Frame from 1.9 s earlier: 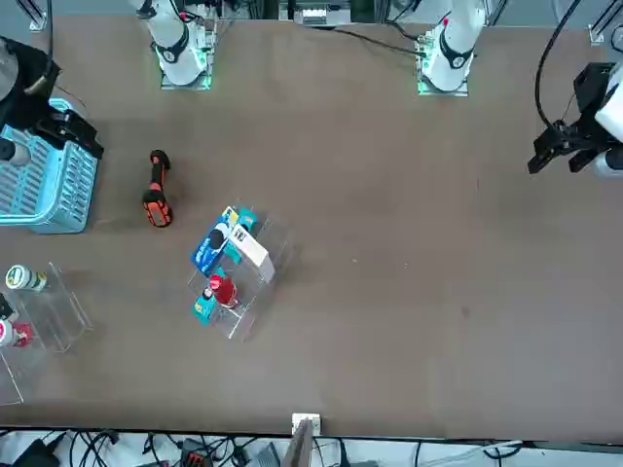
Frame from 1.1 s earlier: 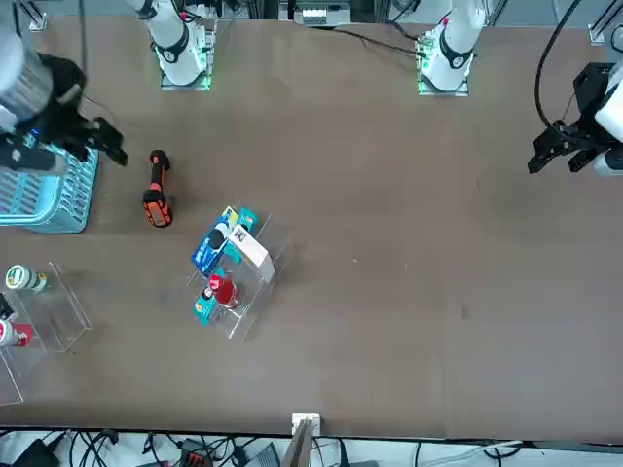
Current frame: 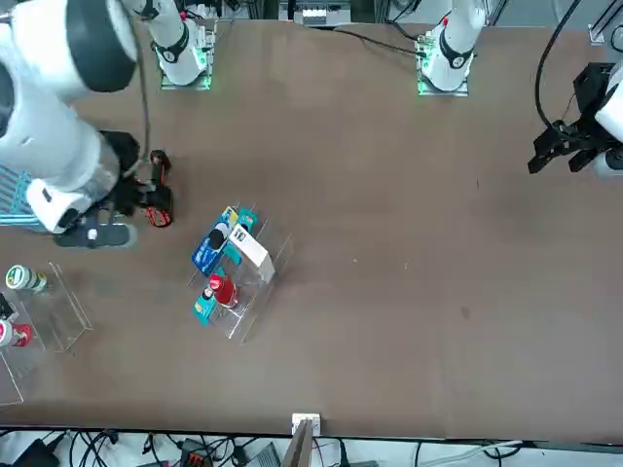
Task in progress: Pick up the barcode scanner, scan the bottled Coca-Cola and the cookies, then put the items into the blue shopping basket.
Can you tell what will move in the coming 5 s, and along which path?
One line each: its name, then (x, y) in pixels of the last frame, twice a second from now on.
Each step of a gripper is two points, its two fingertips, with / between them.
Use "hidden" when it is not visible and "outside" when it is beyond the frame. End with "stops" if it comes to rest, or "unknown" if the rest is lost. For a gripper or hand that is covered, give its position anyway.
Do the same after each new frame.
orange and black barcode scanner: (158, 191) (158, 191) (158, 191) (158, 191) (158, 191) (158, 191) (155, 191) (148, 193) (136, 183) (153, 184) (173, 205)
left gripper: (169, 198)/(167, 207) (150, 184)/(149, 192) (163, 166)/(161, 173) (169, 159)/(165, 170) (169, 162)/(163, 176) (168, 168)/(159, 181) (165, 174)/(156, 183) (158, 176)/(150, 184) (148, 165)/(141, 175) (162, 165)/(156, 176) (181, 188)/(175, 197)

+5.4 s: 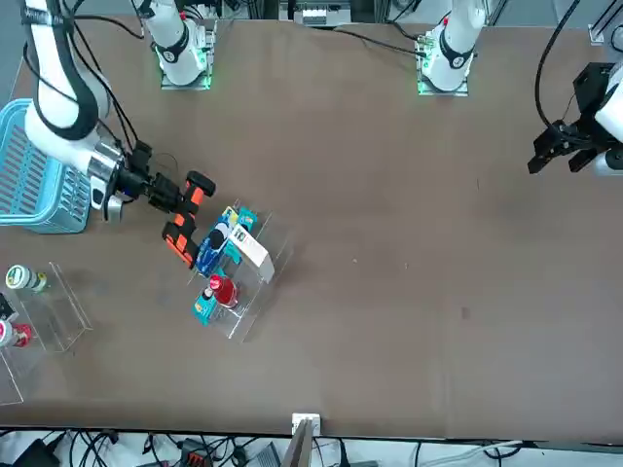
orange and black barcode scanner: (188, 221) (194, 230) (201, 234) (203, 236) (206, 238) (209, 235) (213, 227) (215, 212) (219, 204) (221, 199) (206, 196)
left gripper: (195, 204)/(189, 213) (201, 214)/(195, 222) (208, 219)/(201, 227) (211, 223)/(204, 231) (214, 224)/(207, 232) (217, 221)/(210, 229) (220, 211)/(213, 219) (222, 198)/(215, 206) (226, 190)/(220, 198) (228, 184)/(222, 193) (212, 181)/(207, 190)

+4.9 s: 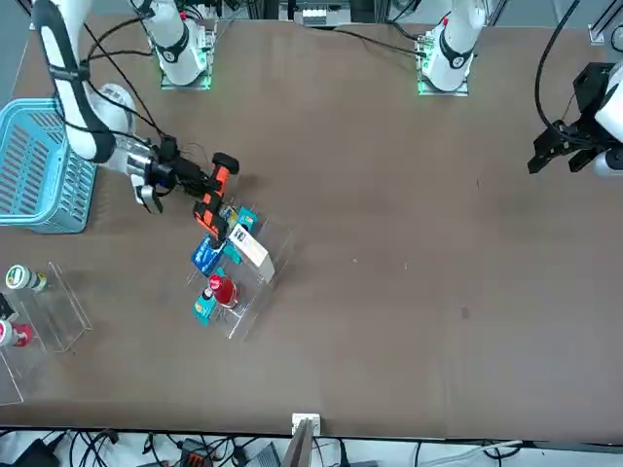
orange and black barcode scanner: (214, 197) (179, 195) (159, 196) (157, 196) (159, 189) stops
left gripper: (221, 183)/(215, 192) (184, 180)/(181, 189) (166, 180)/(162, 189) (166, 179)/(160, 189) (169, 174)/(161, 183) (171, 172)/(161, 182) (166, 170)/(157, 183) (153, 168)/(148, 185) (153, 169)/(149, 190) (175, 193)/(170, 216) (214, 234)/(205, 261)

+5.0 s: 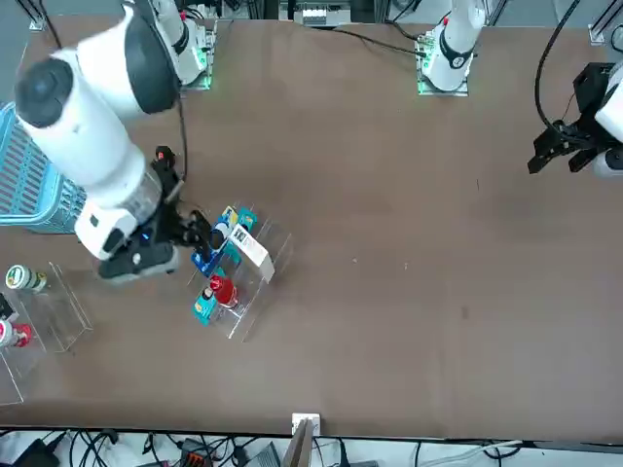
red Coca-Cola bottle: (225, 292) (225, 292) (225, 292) (225, 292) (226, 291) (223, 286) (199, 270) (97, 223) (39, 190) (7, 176) (21, 170)
left gripper: (214, 234)/(205, 261) (229, 248)/(220, 273) (236, 259)/(226, 282) (234, 270)/(223, 286) (231, 276)/(222, 286) (225, 273)/(217, 283) (200, 259)/(192, 270) (85, 213)/(81, 225) (28, 184)/(25, 196) outside (8, 155)/(3, 167)

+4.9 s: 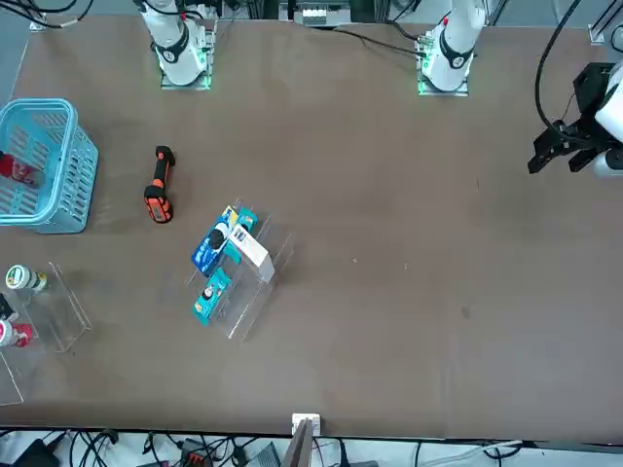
red Coca-Cola bottle: (18, 169) (30, 171) stops
left gripper: (2, 154)/(0, 166) (24, 160)/(12, 170) (31, 164)/(16, 176) (29, 158)/(3, 174) (58, 171)/(25, 192) (109, 192)/(72, 216) (196, 217)/(161, 241) (247, 216)/(213, 244) (264, 220)/(235, 248) (264, 228)/(239, 252) (261, 237)/(243, 253)

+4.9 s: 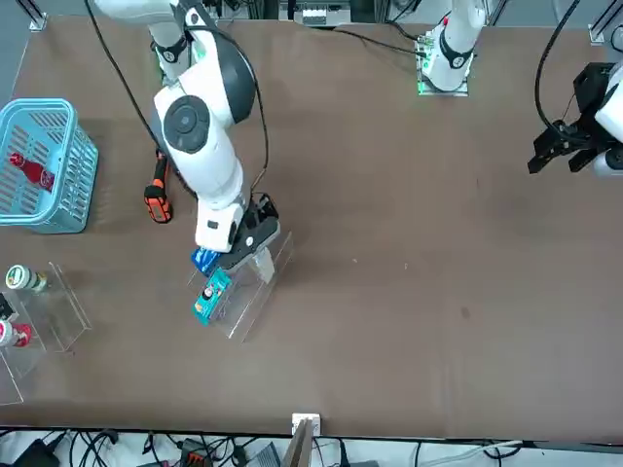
white cookie box: (253, 253) (252, 254) (238, 250) (160, 219) (64, 180) (11, 153) (21, 153) (38, 159) (52, 162) stops
left gripper: (262, 236)/(243, 253) (257, 238)/(242, 252) (240, 232)/(227, 245) (160, 198)/(146, 212) (56, 167)/(49, 180) outside (20, 145)/(3, 157) (39, 153)/(18, 163) (54, 161)/(30, 168) (44, 157)/(14, 166) (19, 150)/(0, 163)

